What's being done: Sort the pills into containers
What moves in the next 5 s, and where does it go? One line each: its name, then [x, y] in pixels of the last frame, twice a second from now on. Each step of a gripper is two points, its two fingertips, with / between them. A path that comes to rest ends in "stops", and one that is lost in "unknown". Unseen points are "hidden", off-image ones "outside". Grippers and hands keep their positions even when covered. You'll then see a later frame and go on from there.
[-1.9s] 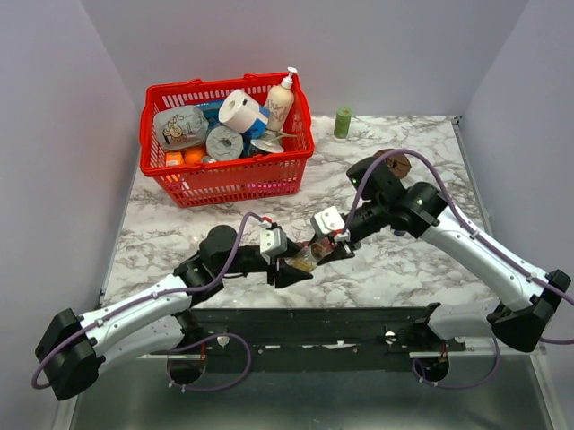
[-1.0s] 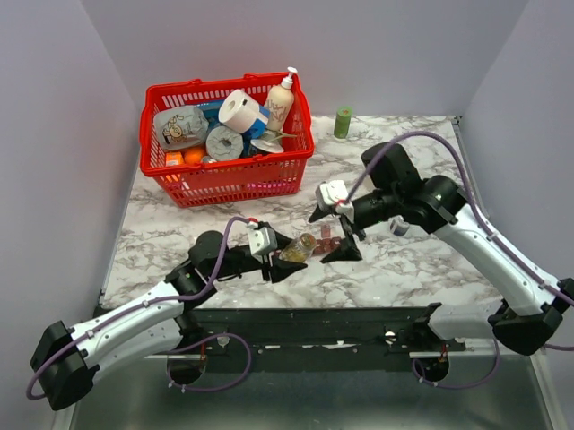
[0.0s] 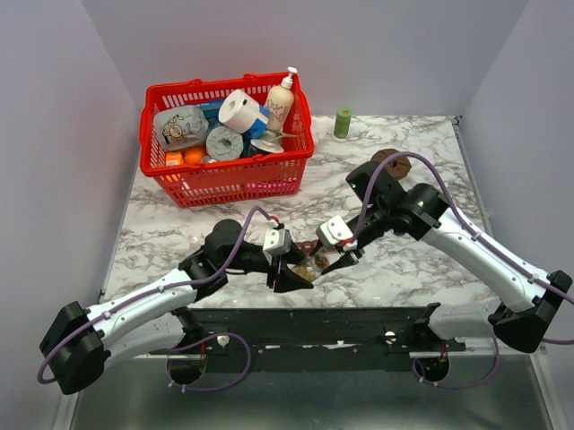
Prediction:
clear bottle of yellow pills: [312, 267] [304, 249] [295, 230] [310, 255] [313, 255] [299, 236] [291, 221] [293, 224] [305, 232] [362, 217] [388, 211]
robot's left gripper: [315, 264]/[315, 283] [302, 231]/[312, 247] [298, 226]/[307, 243] [318, 255]/[318, 275] [318, 258]/[318, 276] [295, 226]/[305, 242] [292, 211]/[303, 227] [297, 219]/[307, 235] [293, 215]/[310, 242] [280, 215]/[296, 245] [276, 233]/[287, 264]
robot's right gripper: [320, 273]/[310, 257] [306, 239]/[307, 225] [319, 251]/[311, 215] [328, 271]/[308, 239] [321, 267]/[311, 249] [295, 232]/[296, 218] [300, 231]/[300, 200] [297, 230]/[296, 212] [302, 229]/[303, 217] [362, 215]/[371, 207] [386, 206]/[396, 200]

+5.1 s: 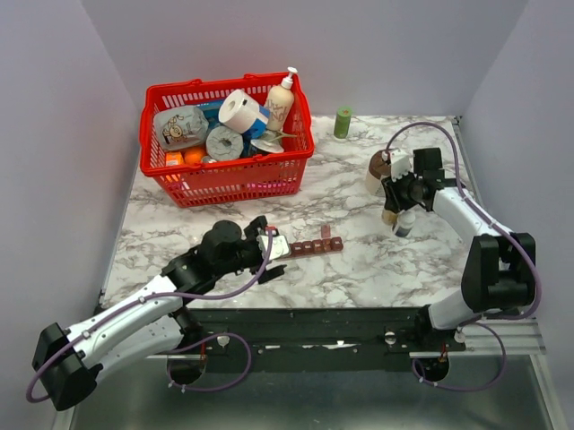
robot's left gripper: [276, 233]/[287, 264] [281, 243]/[290, 272] [295, 243]/[295, 271] [297, 243]/[296, 261] [296, 247]/[296, 257] [297, 248]/[297, 258] [298, 246]/[299, 257] [300, 245]/[302, 255] stops
robot's right gripper: [388, 205]/[398, 200] [390, 202]/[412, 189] [358, 205]/[371, 187] [347, 210]/[356, 202] [334, 212]/[336, 211] [329, 226]/[330, 226] [330, 232]/[330, 231] [331, 242]/[331, 242] [334, 243]/[334, 243] [333, 236]/[333, 236] [324, 243]/[324, 243]

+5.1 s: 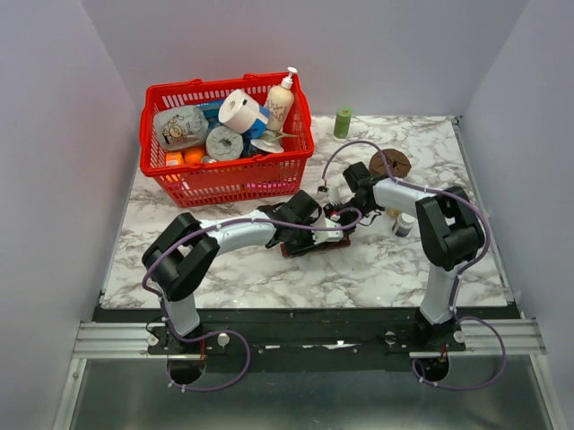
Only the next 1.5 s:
robot's left gripper: [302, 244]/[304, 254] [302, 244]/[304, 254] [298, 235]/[304, 261] [275, 205]/[293, 232]
robot's right gripper: [325, 246]/[325, 246] [322, 239]/[322, 239] [337, 218]/[338, 216] [375, 182]/[397, 161]

